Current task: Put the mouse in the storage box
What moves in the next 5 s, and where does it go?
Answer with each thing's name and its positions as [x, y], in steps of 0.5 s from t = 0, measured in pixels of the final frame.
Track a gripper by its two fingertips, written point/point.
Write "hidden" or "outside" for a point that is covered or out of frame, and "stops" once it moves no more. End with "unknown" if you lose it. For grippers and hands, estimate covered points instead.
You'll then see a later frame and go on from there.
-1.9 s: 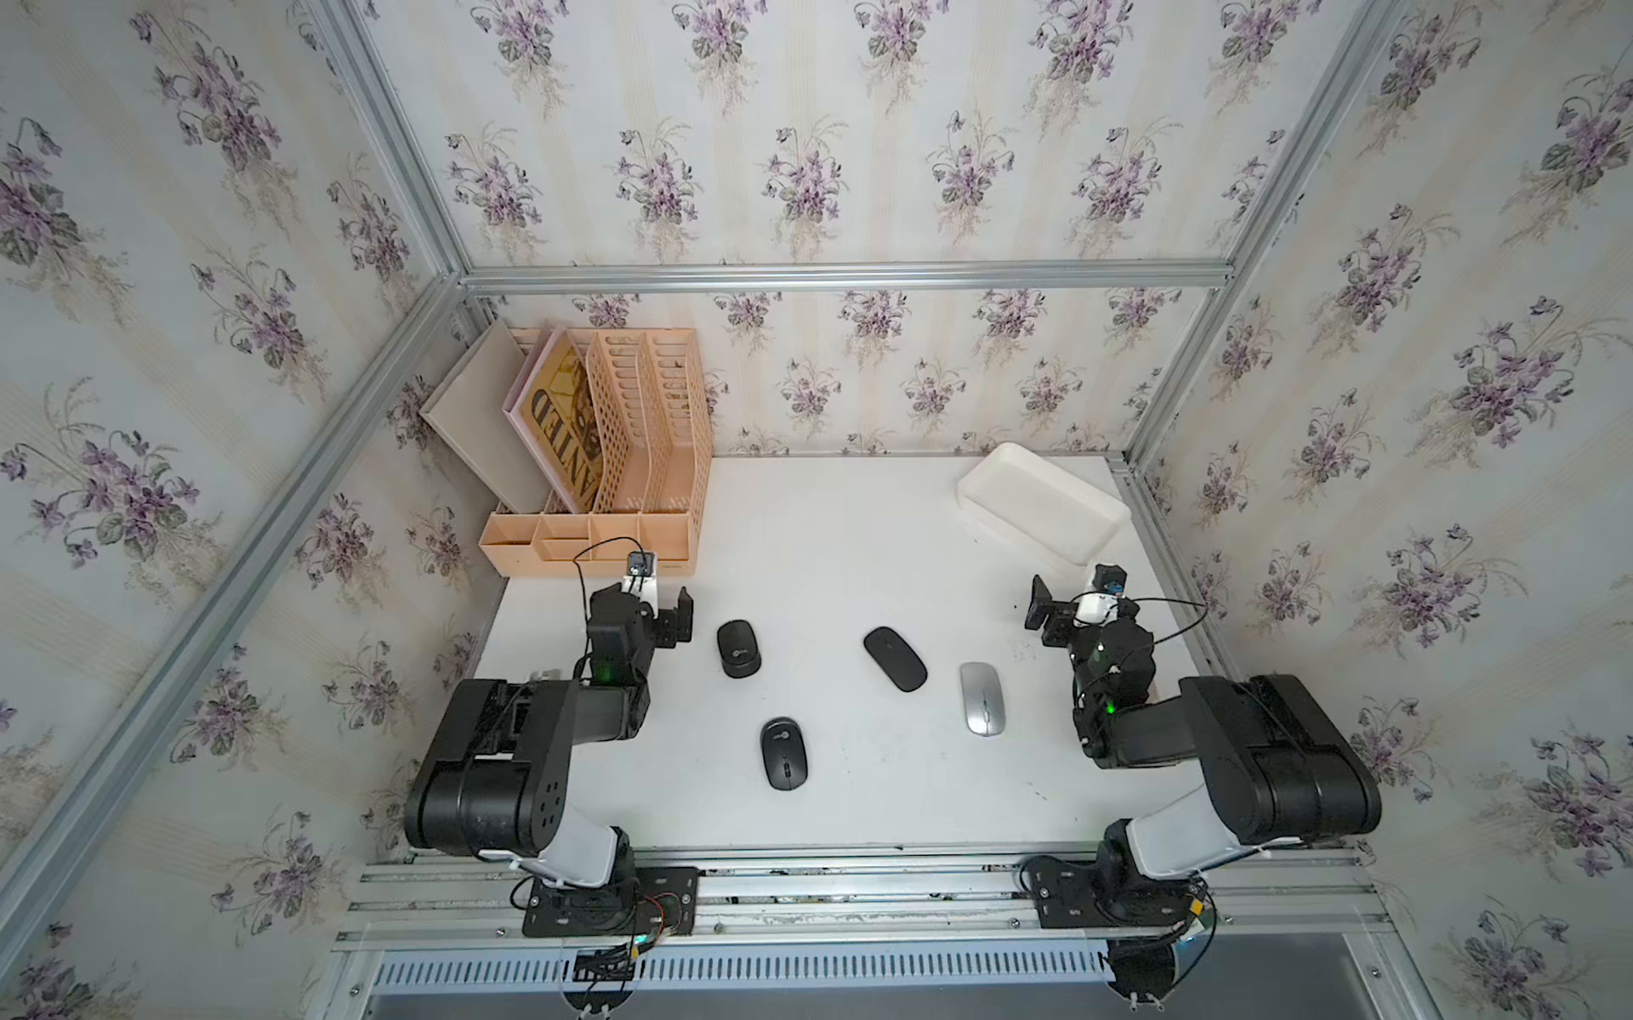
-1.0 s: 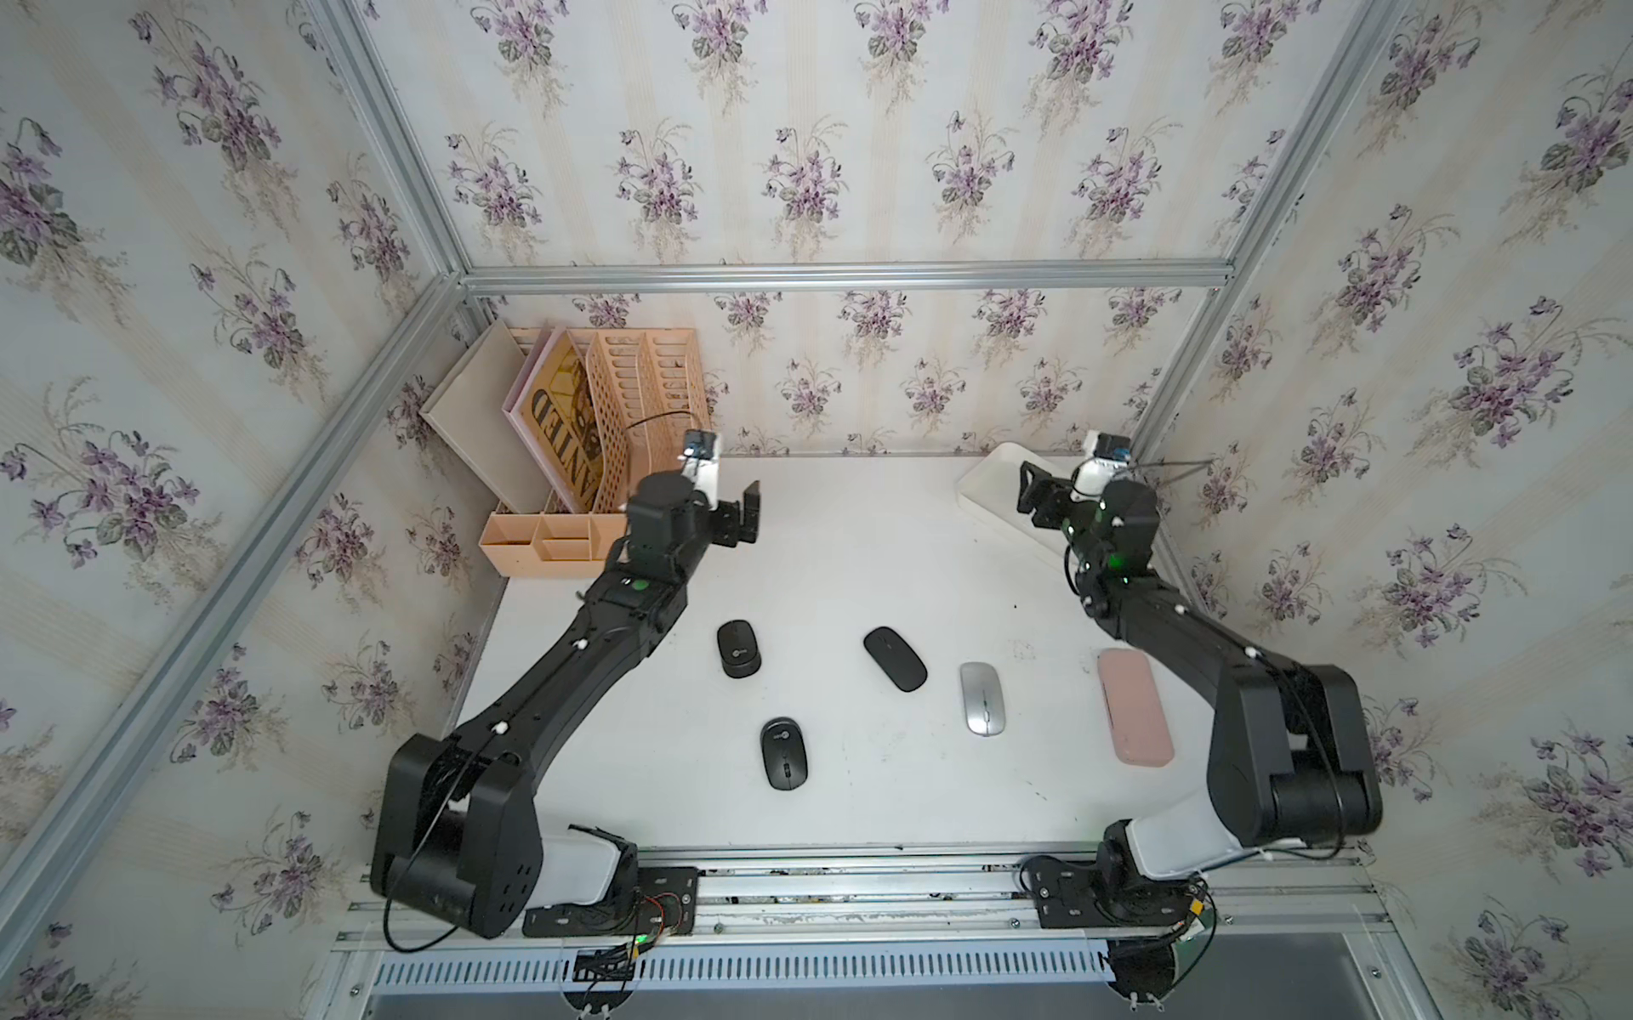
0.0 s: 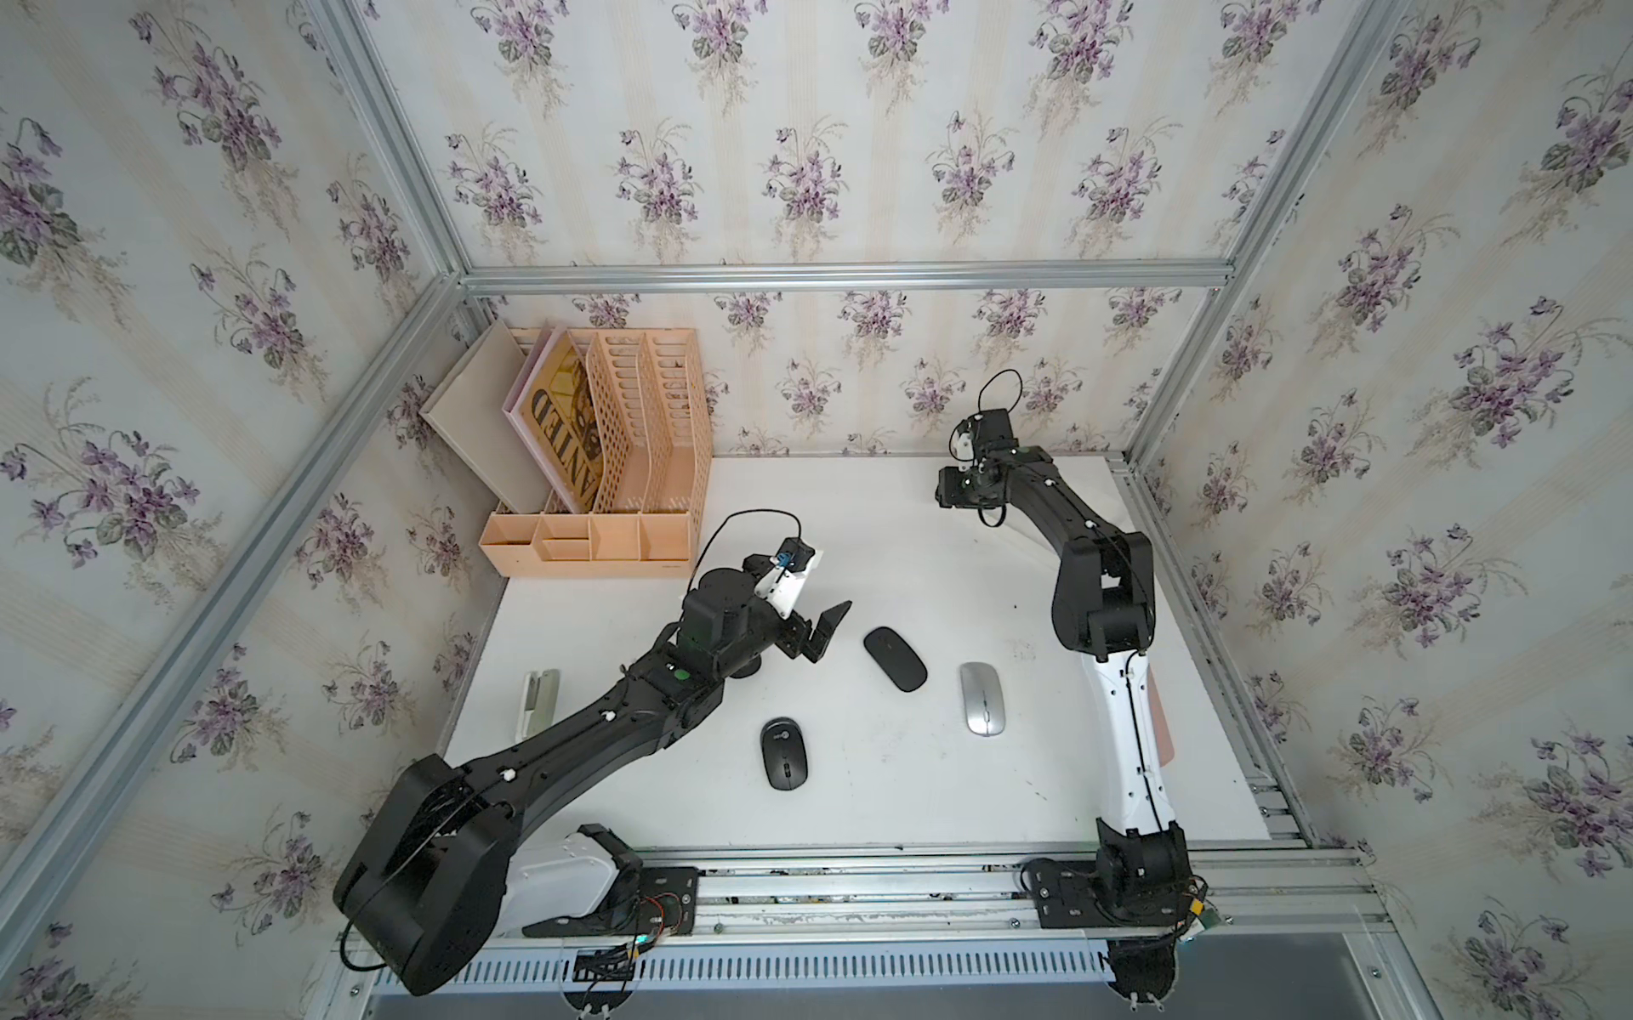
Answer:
white storage box: [1038, 502] [1016, 506] [967, 522] [900, 556] [898, 578] [896, 600] stops
robot's left gripper: [798, 563]/[848, 605] [785, 569]/[837, 610] [742, 572]/[802, 602] [686, 581]/[752, 593] [675, 591]/[741, 599] [674, 589]/[739, 597] [675, 589]/[740, 597] [682, 556]/[752, 576] [723, 641]/[771, 694] stops
robot's right gripper: [938, 495]/[964, 496] [935, 516]/[939, 516] [870, 541]/[873, 539] [820, 605]/[823, 603] [815, 630]/[818, 628] [809, 651]/[813, 649] [793, 651]/[819, 639] [905, 598]/[953, 589] [957, 670]/[1007, 672] [964, 691]/[1009, 691] [963, 697]/[1000, 695]

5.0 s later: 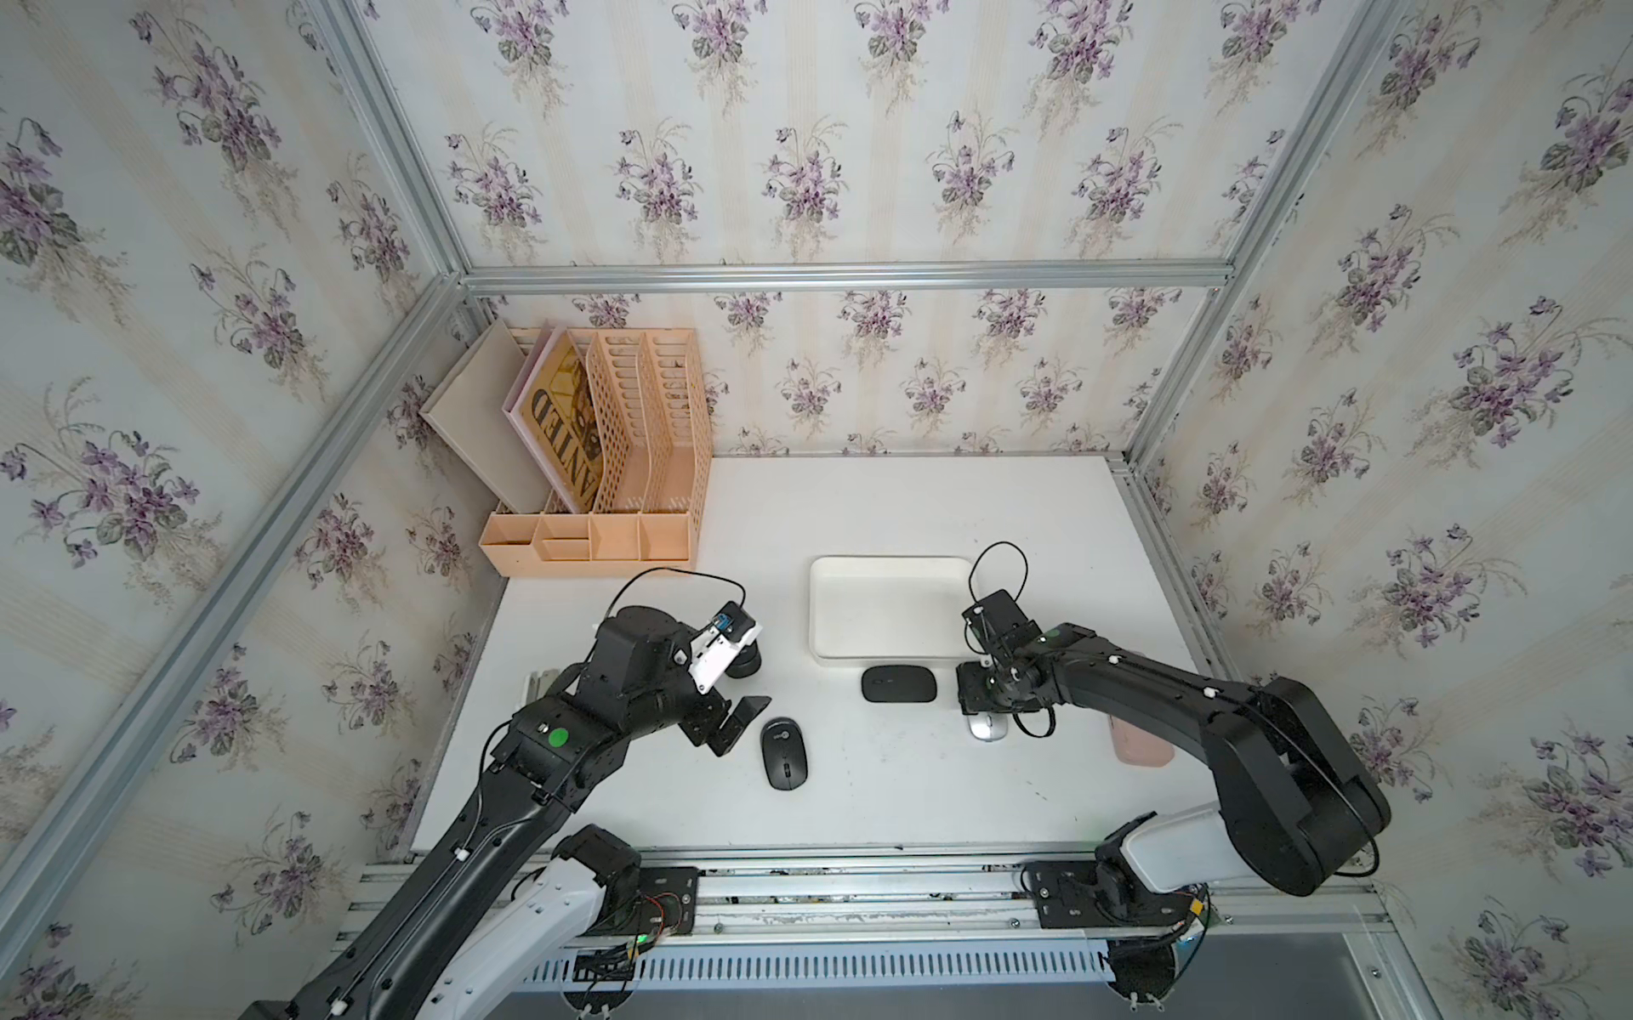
silver mouse: [982, 704] [965, 644] [937, 592] [940, 595] stops
robot's right gripper: [963, 697]/[1000, 696] [941, 635]/[978, 633] [917, 594]/[952, 589] [923, 595]/[958, 588] [927, 599]/[961, 592] [928, 592]/[969, 584] [910, 590]/[953, 578] [856, 706]/[884, 669] [854, 704]/[884, 662] [868, 706]/[899, 664] [864, 714]/[891, 680]

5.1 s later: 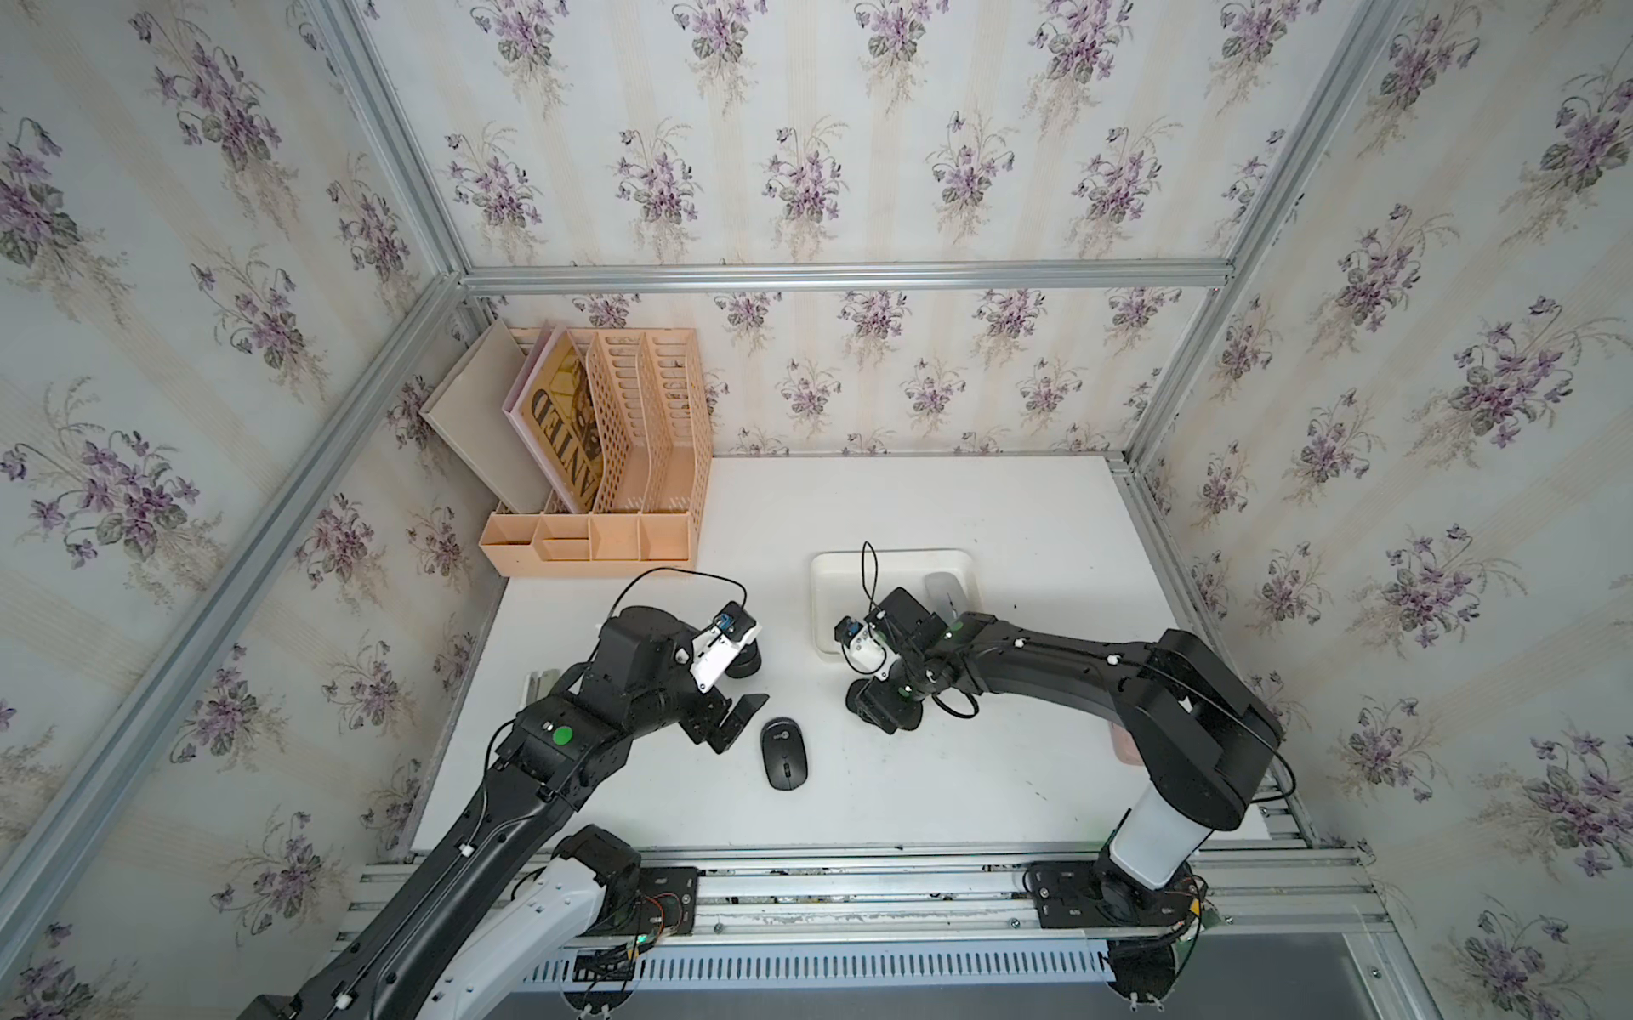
flat black mouse: [883, 699] [875, 698] [853, 635] [876, 580] [901, 604] [914, 612] stops
robot's left gripper: [719, 644]/[765, 697] [719, 643]/[765, 697] [719, 643]/[765, 697] [718, 643]/[765, 696] [718, 643]/[765, 696] [719, 643]/[765, 697] [718, 643]/[765, 696] [697, 644]/[763, 661] [734, 705]/[801, 713] [745, 742]/[811, 747] [766, 741]/[813, 746]
robot's right gripper: [863, 717]/[889, 684] [867, 729]/[891, 699] [836, 680]/[859, 654] [862, 582]/[895, 573] [883, 603]/[917, 599] [899, 609]/[934, 606] [897, 585]/[940, 583] [926, 587]/[977, 575] [903, 651]/[946, 628] [913, 633]/[958, 611] [914, 630]/[960, 609]

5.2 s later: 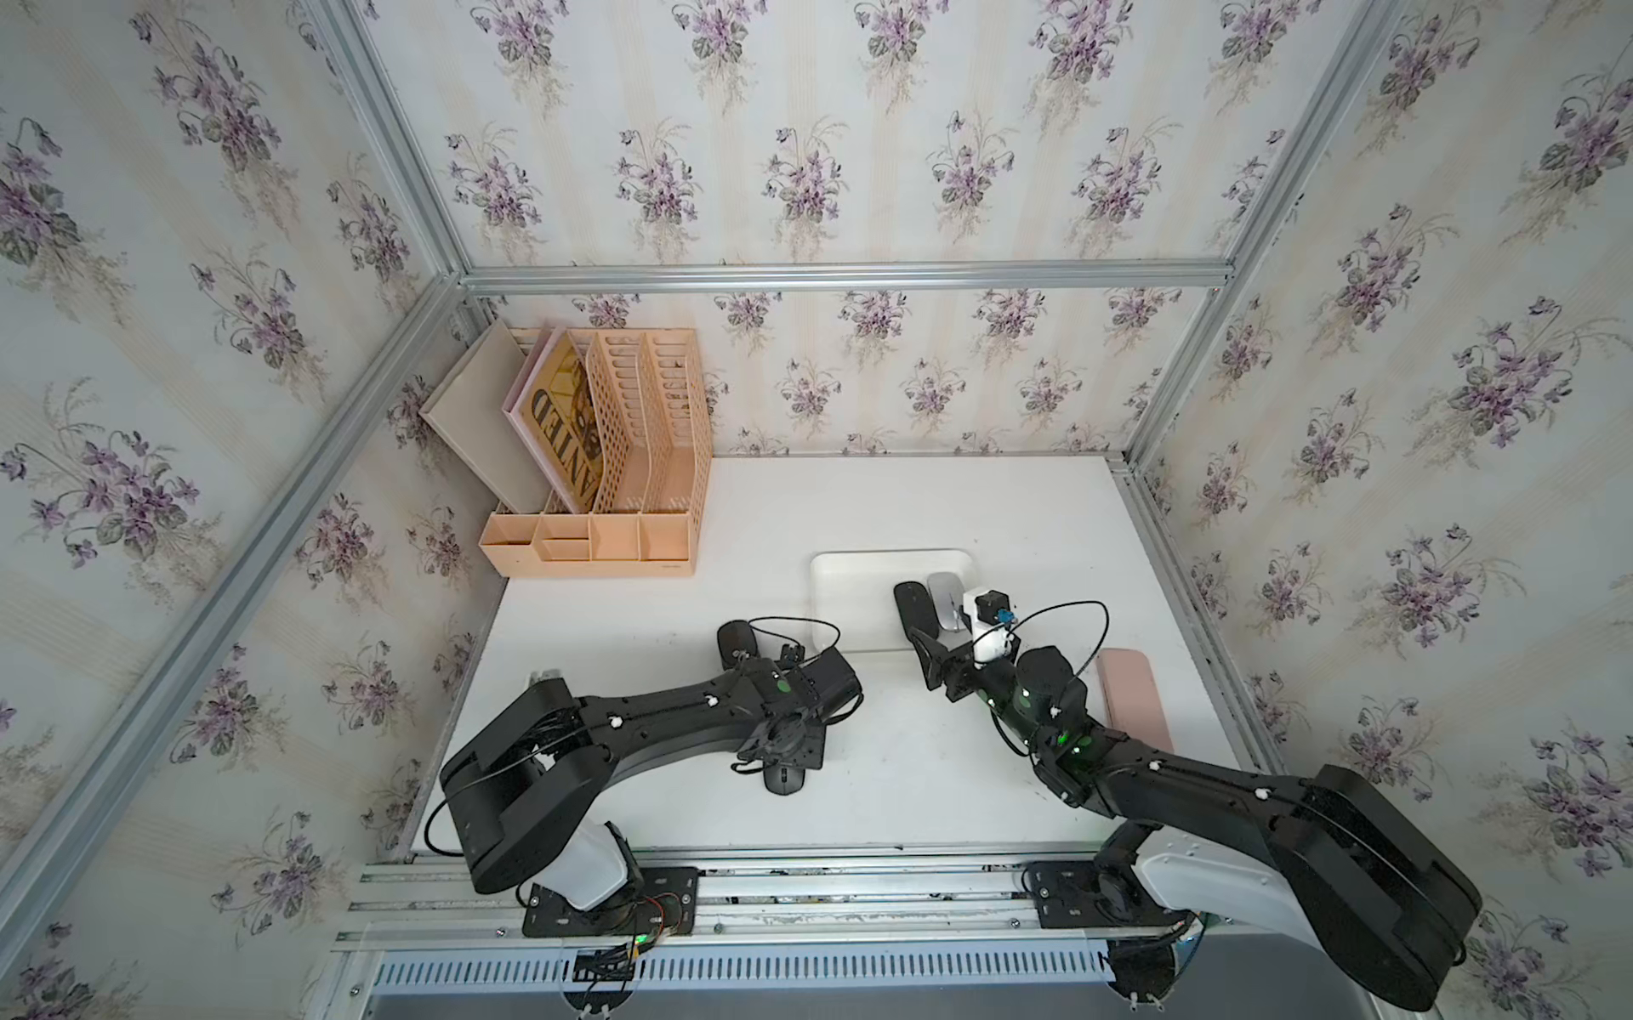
black mouse with logo: [783, 757] [781, 757] [779, 743] [778, 741] [778, 740] [778, 737] [778, 736] [779, 733] [792, 705] [829, 640] [871, 593]
robot's left gripper: [764, 743]/[807, 749] [759, 751]/[803, 759] [769, 735]/[808, 743] [754, 724]/[807, 740] [762, 733]/[807, 750] [756, 726]/[805, 745] [753, 728]/[801, 745] [767, 726]/[805, 740] [769, 714]/[807, 727] [830, 613]/[868, 623] [857, 591]/[892, 598]
robot's right gripper: [913, 630]/[959, 610] [910, 629]/[956, 609] [911, 628]/[957, 609] [924, 626]/[972, 609] [920, 626]/[968, 609] [917, 627]/[964, 609] [914, 627]/[961, 609] [893, 645]/[934, 617] [893, 642]/[934, 613] [934, 630]/[983, 610] [963, 622]/[1016, 611]

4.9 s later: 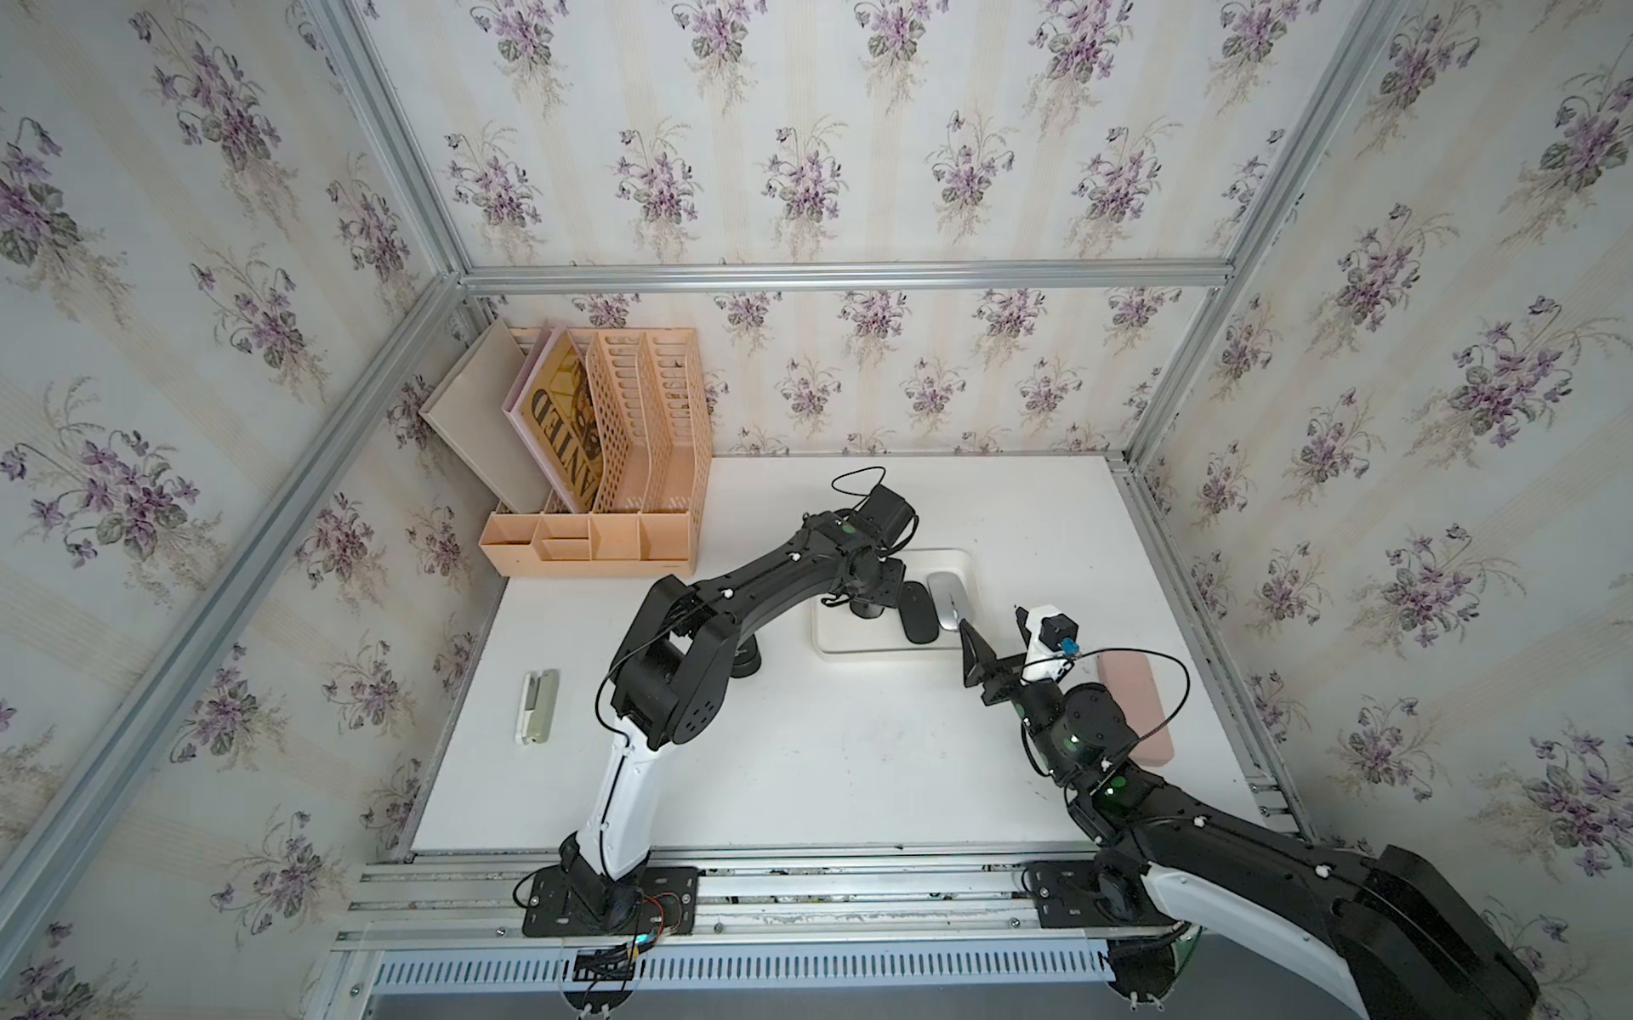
small black mouse: [737, 648] [737, 648] [737, 648] [737, 648] [737, 648] [737, 648] [737, 648] [734, 645] [744, 634] [832, 587] [837, 607]
robot's left gripper: [857, 584]/[892, 592] [857, 604]/[892, 608] [859, 606]/[903, 609] [839, 551]/[897, 557] [686, 610]/[750, 605] [703, 639]/[764, 635] [712, 654]/[763, 651] [716, 650]/[754, 648] [724, 631]/[761, 632] [813, 582]/[850, 588] [826, 598]/[863, 605]
robot's right gripper: [963, 622]/[1016, 611] [961, 623]/[1014, 611] [960, 624]/[1012, 612] [937, 632]/[988, 612] [879, 666]/[913, 625] [869, 675]/[900, 629] [860, 684]/[892, 633] [858, 687]/[891, 635] [861, 683]/[897, 631] [931, 641]/[991, 614] [931, 636]/[993, 610]

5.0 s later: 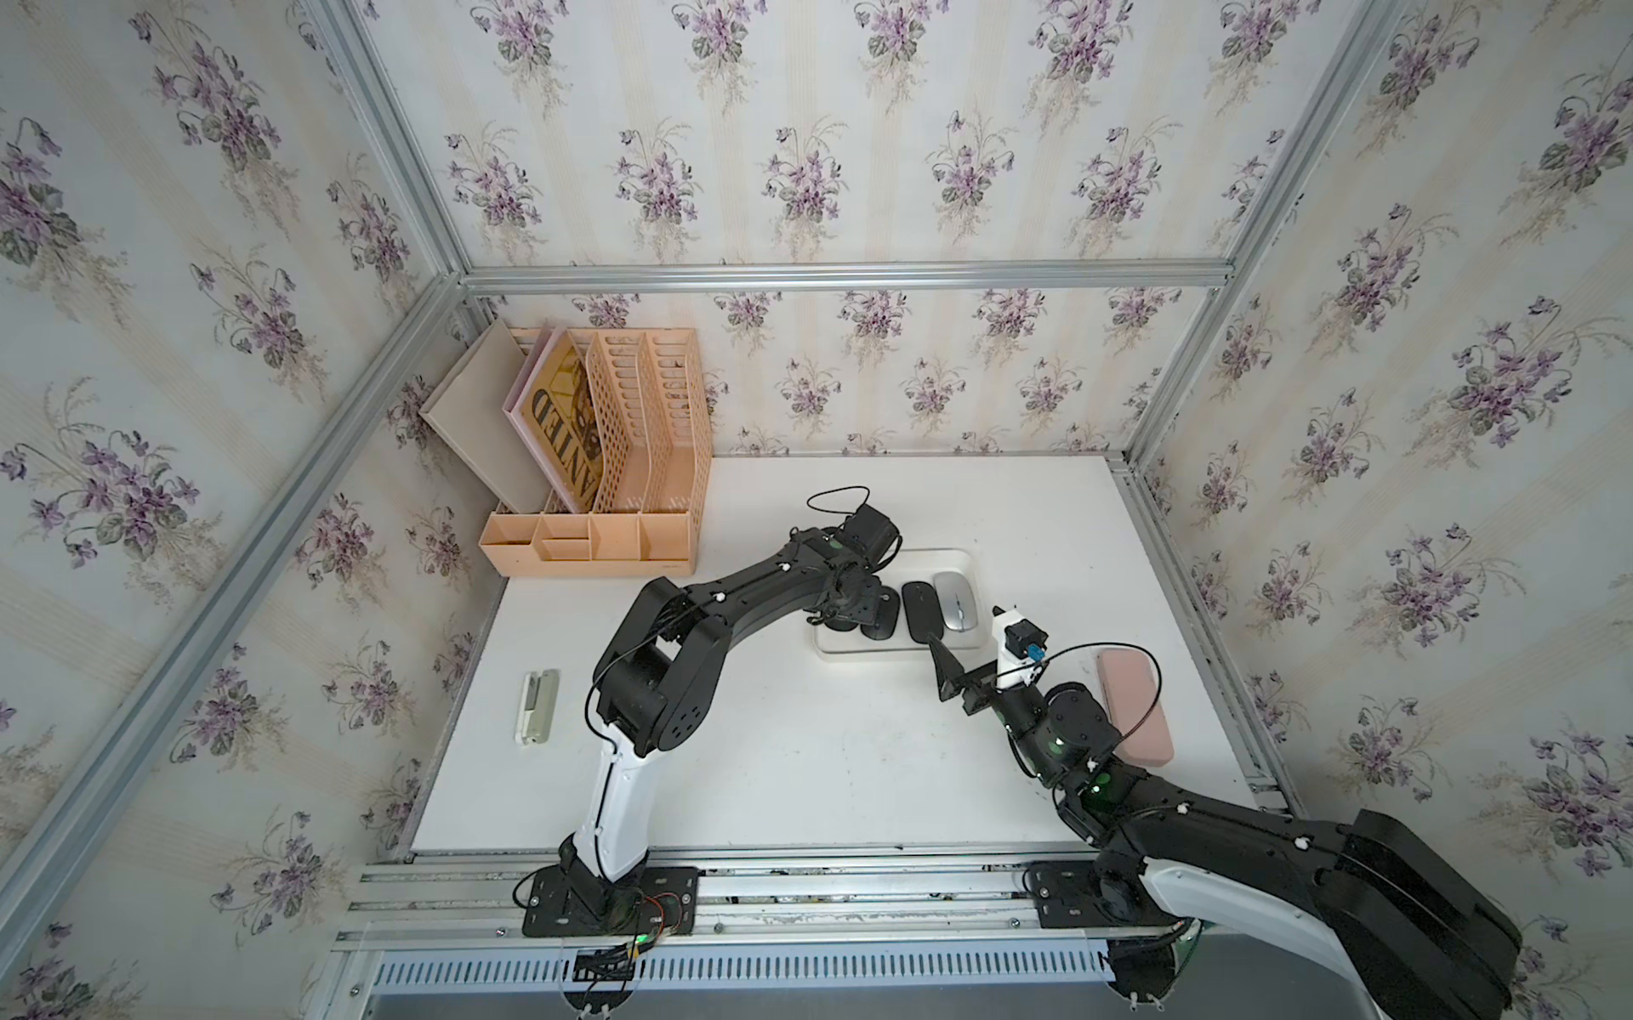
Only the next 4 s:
robot's left gripper: [826, 598]/[863, 605] [820, 606]/[864, 614] [807, 574]/[857, 581] [671, 577]/[739, 589] [600, 633]/[666, 631] [600, 620]/[665, 617] [625, 589]/[687, 595] stops
robot's right gripper: [931, 636]/[993, 610] [928, 637]/[989, 610] [929, 636]/[991, 610] [966, 609]/[1036, 596] [1047, 607]/[1121, 614] [1069, 590]/[1141, 603] [1056, 596]/[1123, 605] [1047, 566]/[1112, 574] [1045, 576]/[1109, 585]

